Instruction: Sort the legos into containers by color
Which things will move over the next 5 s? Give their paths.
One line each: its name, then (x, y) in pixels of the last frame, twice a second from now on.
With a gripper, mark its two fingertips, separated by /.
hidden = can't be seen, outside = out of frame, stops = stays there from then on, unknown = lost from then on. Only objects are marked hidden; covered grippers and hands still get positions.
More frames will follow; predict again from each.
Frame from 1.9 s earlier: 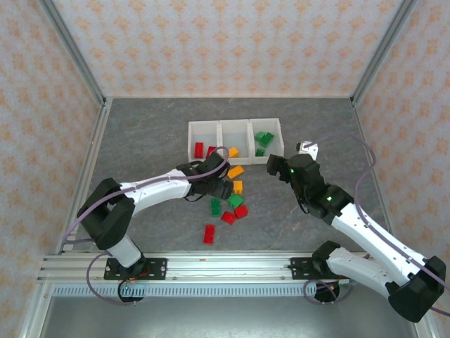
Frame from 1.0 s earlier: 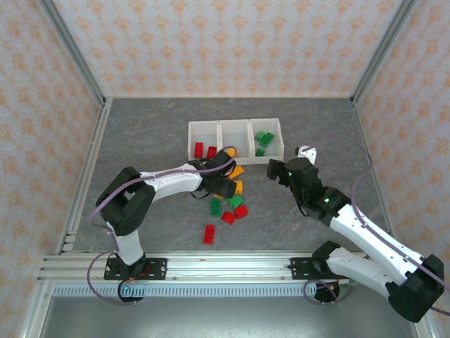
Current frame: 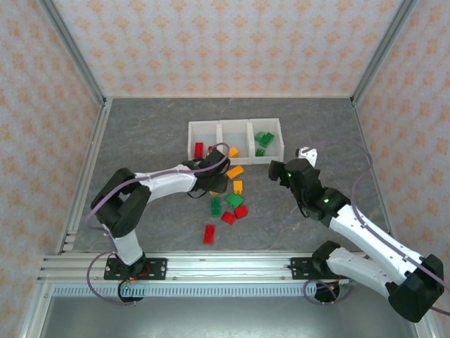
rounded orange lego: (214, 190) hidden hidden (238, 146) stops
orange lego block: (238, 187) (238, 187) (238, 187) (238, 187) (238, 187) hidden hidden hidden hidden hidden (239, 137)
robot's left gripper: (213, 182)/(222, 184) (226, 130)/(237, 130) (233, 124)/(244, 124) (220, 124)/(244, 123) (223, 162)/(246, 167) (228, 180)/(246, 184) (230, 185)/(243, 188) (235, 185)/(243, 187) (228, 154)/(235, 154) (236, 125)/(243, 125) (228, 124)/(242, 124)
robot's right gripper: (277, 163)/(303, 168) (279, 164)/(305, 169) (284, 165)/(310, 171) (284, 167)/(311, 172) (284, 170)/(310, 175) stops

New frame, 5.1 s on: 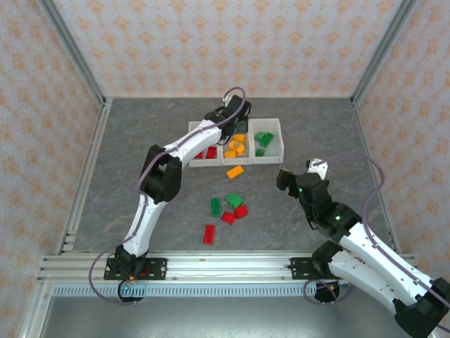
robot's left gripper: (225, 123)/(241, 123) (200, 130)/(225, 133) (212, 168)/(234, 178) (219, 165)/(240, 175) (224, 163)/(241, 171) (227, 167)/(244, 175) (230, 168)/(243, 175) (232, 170)/(242, 174) (233, 171)/(238, 174) (227, 149)/(233, 151) (231, 124)/(237, 125)

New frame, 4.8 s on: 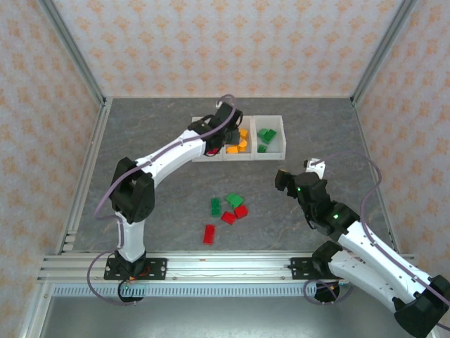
robot's left gripper: (226, 132)/(232, 133) (233, 125)/(238, 125) (227, 119)/(241, 119) (210, 131)/(235, 132) (208, 178)/(232, 182) (204, 195)/(223, 197) (205, 201)/(220, 202) (207, 204)/(219, 206) (210, 200)/(217, 200) (239, 148)/(246, 148) (265, 130)/(272, 130)

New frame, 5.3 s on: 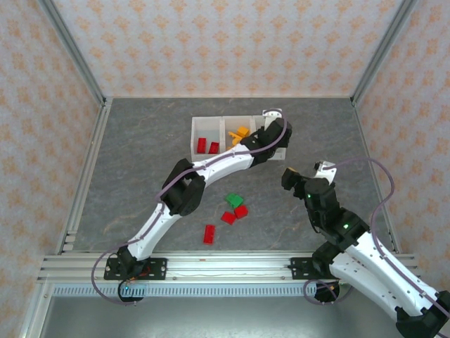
square green lego: (236, 201) (236, 201) (236, 201) (236, 201) hidden hidden hidden hidden hidden hidden (265, 136)
robot's left gripper: (270, 128)/(282, 128) (256, 127)/(280, 128) (222, 156)/(248, 158) (186, 186)/(210, 182) (150, 190)/(167, 179) (152, 192)/(174, 184) (154, 193)/(177, 186) (154, 193)/(178, 186) (155, 193)/(178, 187) (157, 190)/(181, 185) (165, 192)/(189, 189)
robot's right gripper: (291, 169)/(316, 177) (291, 169)/(316, 177) (288, 170)/(313, 177) (254, 190)/(277, 188) (233, 198)/(253, 190) (231, 201)/(242, 195) (236, 197)/(246, 191) (238, 196)/(248, 191) (241, 195)/(250, 191) (251, 153)/(260, 152) (260, 126)/(268, 127)

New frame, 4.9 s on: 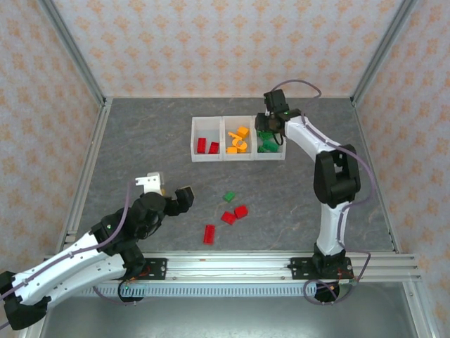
small green lego: (229, 196) (229, 196) (229, 196) hidden hidden hidden hidden hidden hidden (271, 139) (271, 139)
robot's left gripper: (164, 190)/(189, 188) (175, 199)/(199, 197) (197, 196)/(221, 195) (204, 193)/(226, 187) (163, 189)/(181, 179) (150, 191)/(171, 183) (152, 191)/(174, 184) (156, 191)/(181, 186) (163, 194)/(188, 191) (169, 198)/(194, 196) (178, 203)/(203, 202)
robot's right gripper: (260, 124)/(268, 124) (256, 130)/(275, 131) (269, 157)/(293, 160) (251, 182)/(272, 179) (225, 195)/(243, 184) (224, 199)/(236, 190) (229, 195)/(234, 191) (244, 142)/(251, 140) (265, 125)/(272, 125) (261, 123)/(279, 122) (263, 116)/(288, 118)

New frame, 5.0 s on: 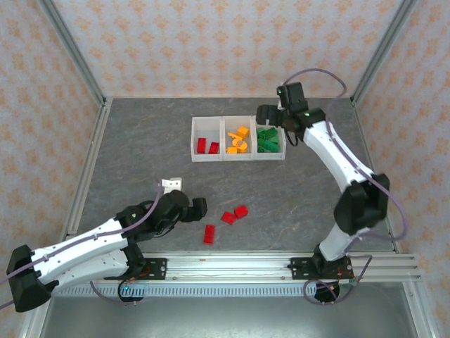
long red lego: (209, 234) (209, 234) (208, 234) (208, 234) (200, 202) hidden (207, 133) stops
robot's left gripper: (177, 202)/(202, 202) (191, 227)/(212, 229) (200, 229)/(217, 232) (204, 228)/(214, 230) (194, 195)/(201, 195) (196, 131)/(202, 130) (202, 125)/(213, 124) (191, 119)/(216, 116) (192, 174)/(216, 173) (170, 184)/(191, 180) (169, 189)/(189, 186)
robot's right gripper: (262, 115)/(287, 117) (267, 162)/(290, 165) (268, 167)/(290, 171) (269, 166)/(291, 170) (272, 164)/(294, 167) (274, 165)/(297, 168) (276, 169)/(298, 171) (276, 172)/(298, 174) (251, 194)/(274, 195) (243, 210)/(264, 208) (234, 212)/(254, 208)

